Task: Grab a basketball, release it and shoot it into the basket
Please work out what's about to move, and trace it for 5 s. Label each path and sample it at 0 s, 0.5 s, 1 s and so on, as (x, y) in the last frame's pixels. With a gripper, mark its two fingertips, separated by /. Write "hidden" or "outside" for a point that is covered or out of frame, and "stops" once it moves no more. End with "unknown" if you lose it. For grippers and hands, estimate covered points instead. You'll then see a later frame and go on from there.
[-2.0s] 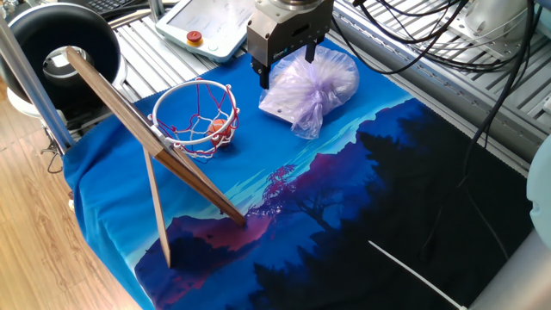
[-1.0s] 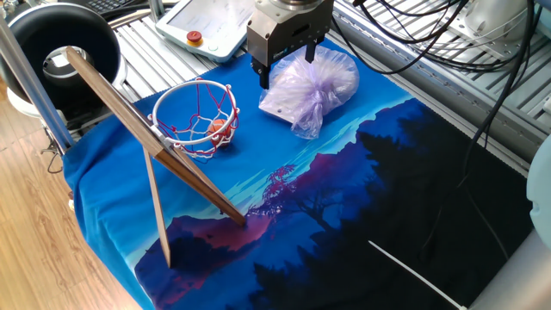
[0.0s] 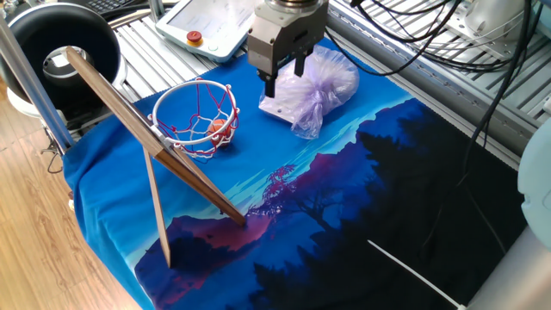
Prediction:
robot gripper: (269, 96)/(299, 75) (280, 97)/(297, 82) (287, 101)/(290, 84) (287, 95)/(288, 78) (311, 87)/(310, 71) (317, 95)/(317, 78) (290, 108)/(292, 90) (296, 111)/(296, 94) (286, 110)/(288, 93) (270, 103)/(275, 87) (245, 107)/(250, 90)

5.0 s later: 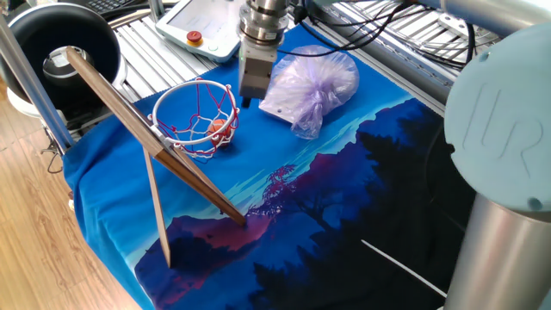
robot gripper: (245, 107)/(250, 90) (249, 107)/(252, 91) (248, 107)/(247, 90) (251, 106)/(247, 90) (240, 105)/(237, 90) (232, 111)/(222, 98) (235, 119)/(217, 106) (233, 131)/(213, 113) (232, 135)/(211, 117) (231, 139)/(210, 121) (231, 140)/(211, 123)

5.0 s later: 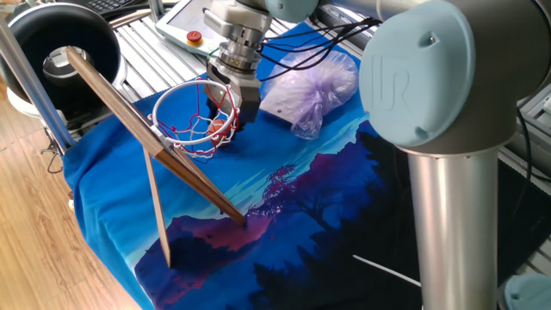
small orange basketball: (220, 132) (220, 132) (220, 130) (220, 125) (220, 107) (227, 87) (228, 78) (229, 77) (236, 76) stops
robot gripper: (231, 140)/(211, 123) (231, 140)/(213, 124) (231, 140)/(216, 123) (231, 133)/(216, 118) (231, 114)/(217, 99) (238, 99)/(226, 81) (239, 92)/(229, 73) (241, 91)/(231, 72) (247, 90)/(236, 71) stops

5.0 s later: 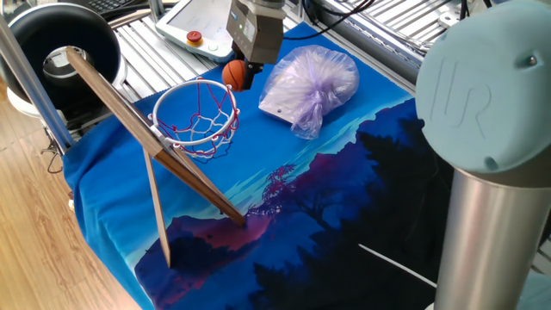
small orange basketball: (236, 75) (229, 73) (231, 62) (235, 43) (218, 49) (191, 64) (185, 71) (192, 81) (195, 87) (190, 87) (185, 85)
robot gripper: (245, 89)/(236, 70) (238, 87)/(230, 68) (239, 76)/(232, 56) (243, 58)/(235, 37) (225, 65)/(219, 42) (198, 80)/(194, 57) (193, 87)/(189, 64) (198, 96)/(196, 73) (200, 102)/(198, 79) (195, 102)/(193, 79) (190, 100)/(189, 77)

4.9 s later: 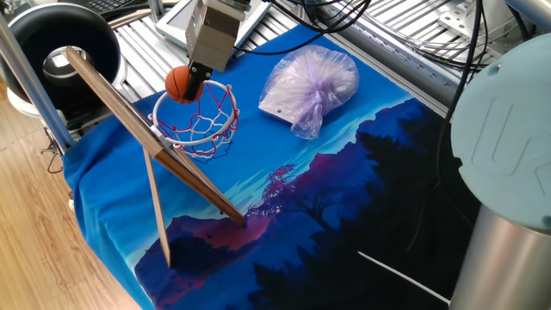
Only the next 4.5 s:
small orange basketball: (184, 84) (187, 85) (188, 87) (220, 139) (331, 132) (387, 152) (424, 183) (461, 214) hidden hidden
robot gripper: (189, 100)/(189, 77) (192, 100)/(191, 77) (193, 101)/(193, 78) (188, 96)/(184, 78) (188, 95)/(183, 78) (194, 92)/(190, 75) (201, 87)/(198, 71) (208, 83)/(206, 67) (221, 62)/(219, 47) (234, 41)/(232, 27)

